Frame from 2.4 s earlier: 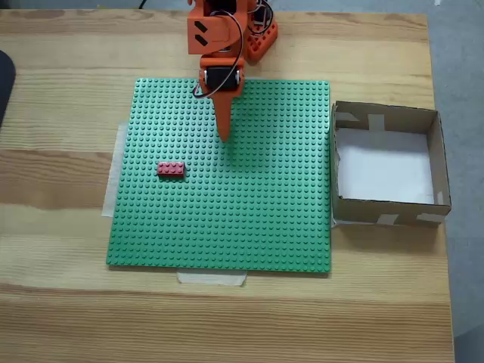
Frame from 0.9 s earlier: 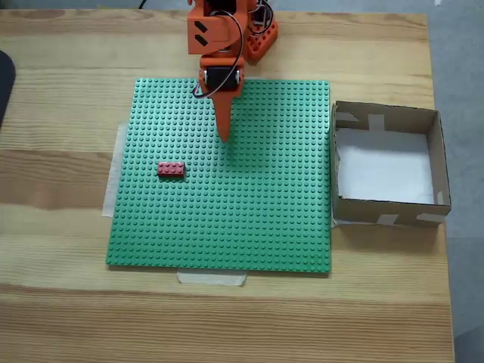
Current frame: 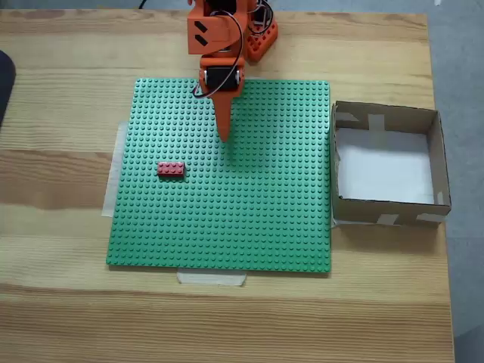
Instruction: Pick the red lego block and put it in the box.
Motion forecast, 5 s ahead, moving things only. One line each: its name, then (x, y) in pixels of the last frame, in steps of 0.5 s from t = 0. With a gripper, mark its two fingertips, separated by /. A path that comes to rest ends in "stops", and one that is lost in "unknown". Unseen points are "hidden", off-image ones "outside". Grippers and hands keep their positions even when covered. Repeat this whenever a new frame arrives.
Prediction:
orange robot gripper: (224, 141)/(225, 137) (224, 141)/(225, 137) (224, 141)/(225, 137) (222, 139)/(223, 136) (214, 133)/(215, 129) (198, 130)/(199, 126) (175, 134)/(177, 130) (164, 146)/(167, 142) (154, 163)/(160, 145) (158, 170)/(164, 147) (160, 178)/(166, 154)

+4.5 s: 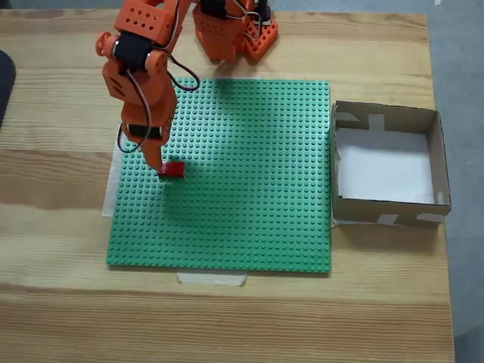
red lego block: (171, 169) (171, 169) (171, 169) (171, 169) (171, 169) (170, 170) (170, 170) (183, 160) (227, 140) (298, 117) (360, 119)
orange robot gripper: (158, 170)/(164, 147) (160, 178)/(166, 154) (163, 183)/(168, 158) (165, 186)/(170, 162) (167, 186)/(170, 164) (167, 180)/(170, 165) (168, 180)/(170, 165) (181, 170)/(183, 155) (227, 149)/(226, 135) (301, 126)/(296, 113) (365, 126)/(357, 115)

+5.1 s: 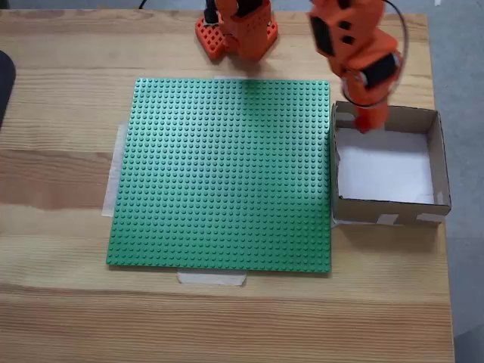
red lego block: (371, 121) (390, 132) (398, 136) (398, 145) (397, 164) (396, 172) stops
orange robot gripper: (377, 128)/(368, 116) (396, 139)/(386, 128) (404, 143)/(394, 131) (404, 140)/(390, 128) (399, 128)/(380, 116) (342, 121)/(331, 112) (251, 138)/(250, 132) (228, 130)/(228, 126) (219, 135)/(219, 131) stops

